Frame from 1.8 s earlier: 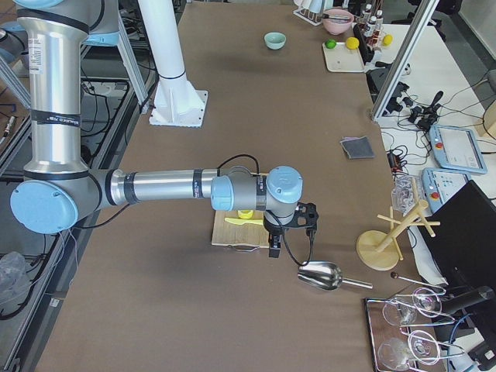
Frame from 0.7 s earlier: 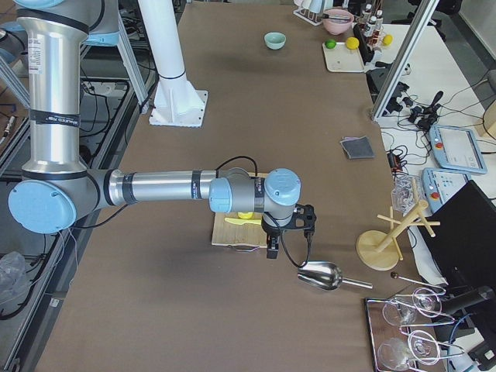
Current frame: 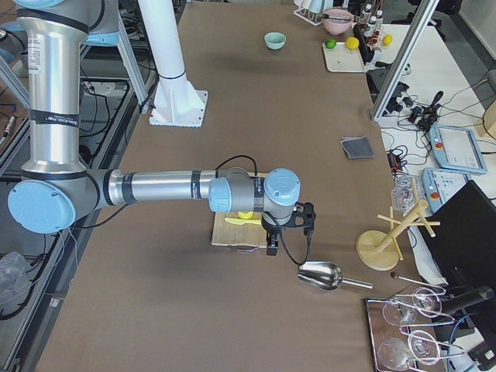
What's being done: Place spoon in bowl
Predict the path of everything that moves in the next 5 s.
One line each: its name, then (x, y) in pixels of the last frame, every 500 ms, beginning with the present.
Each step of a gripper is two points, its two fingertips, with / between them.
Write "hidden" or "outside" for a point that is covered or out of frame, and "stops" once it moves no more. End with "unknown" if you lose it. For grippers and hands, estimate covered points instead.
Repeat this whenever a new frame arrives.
light green bowl: (275, 40) (275, 40) (275, 40) (275, 40) (275, 40) (275, 40) (275, 40) (275, 40) (275, 40) (280, 40) (289, 41)
robot's left gripper: outside outside outside outside (289, 7)/(287, 11) (284, 20)/(283, 24) (279, 29)/(278, 32) (276, 33)/(274, 36) (274, 36)/(273, 38) (274, 38)/(274, 38) (284, 36)/(284, 36)
robot's right gripper: (272, 222)/(270, 249) (272, 222)/(271, 248) (275, 215)/(275, 242) (283, 216)/(287, 242) (285, 209)/(290, 234) (289, 202)/(292, 227) (289, 195)/(293, 219) (289, 189)/(293, 212) (289, 184)/(293, 208) (286, 179)/(292, 202) (284, 178)/(291, 200)

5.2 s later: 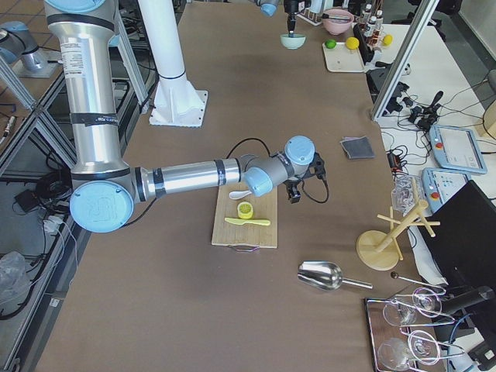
light green bowl: (293, 41) (290, 63) (286, 85) (283, 103) (283, 108) stops
robot's left gripper: (289, 40)/(289, 40) (292, 64)/(292, 64) (285, 85)/(286, 86) (279, 98)/(279, 99) (278, 95)/(279, 99) (289, 78)/(291, 83) (293, 72)/(295, 77) (296, 60)/(296, 66) (299, 56)/(298, 63) stops
robot's right gripper: (283, 176)/(290, 197) (281, 173)/(291, 192) (278, 169)/(289, 187) (275, 163)/(286, 181) (273, 162)/(283, 179) (266, 169)/(275, 187) (254, 174)/(261, 193) (251, 176)/(256, 194) (247, 178)/(253, 195) (248, 182)/(253, 197) (249, 189)/(250, 193)

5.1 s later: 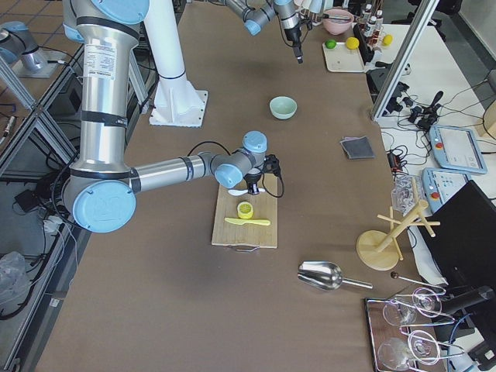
white spoon: (245, 191) (252, 176) (265, 149) (279, 121) (289, 103) (291, 100) (290, 103) (289, 106) (288, 108) hidden hidden
robot's left gripper: (300, 57)/(299, 64) (300, 56)/(299, 63) (304, 47)/(302, 55) (308, 26)/(306, 34) (309, 7)/(306, 16) (308, 8)/(306, 16) (309, 9)/(307, 18) (311, 10)/(309, 18) (312, 9)/(309, 17) (309, 3)/(306, 9) outside/(299, 1)
robot's right gripper: (249, 190)/(250, 192) (255, 176)/(256, 178) (274, 139)/(274, 140) (284, 113)/(284, 114) (294, 102)/(295, 103) (293, 100)/(293, 101) (294, 98)/(294, 99) (293, 90)/(294, 98) (297, 82)/(298, 97) (294, 96)/(297, 111) (287, 141)/(295, 159)

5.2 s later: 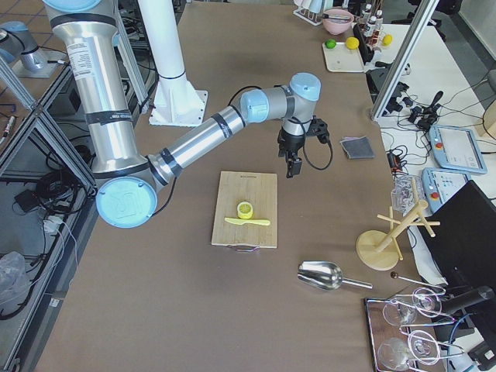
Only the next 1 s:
robot's right gripper: (281, 159)/(288, 178) (262, 198)/(269, 222) (252, 223)/(255, 250)

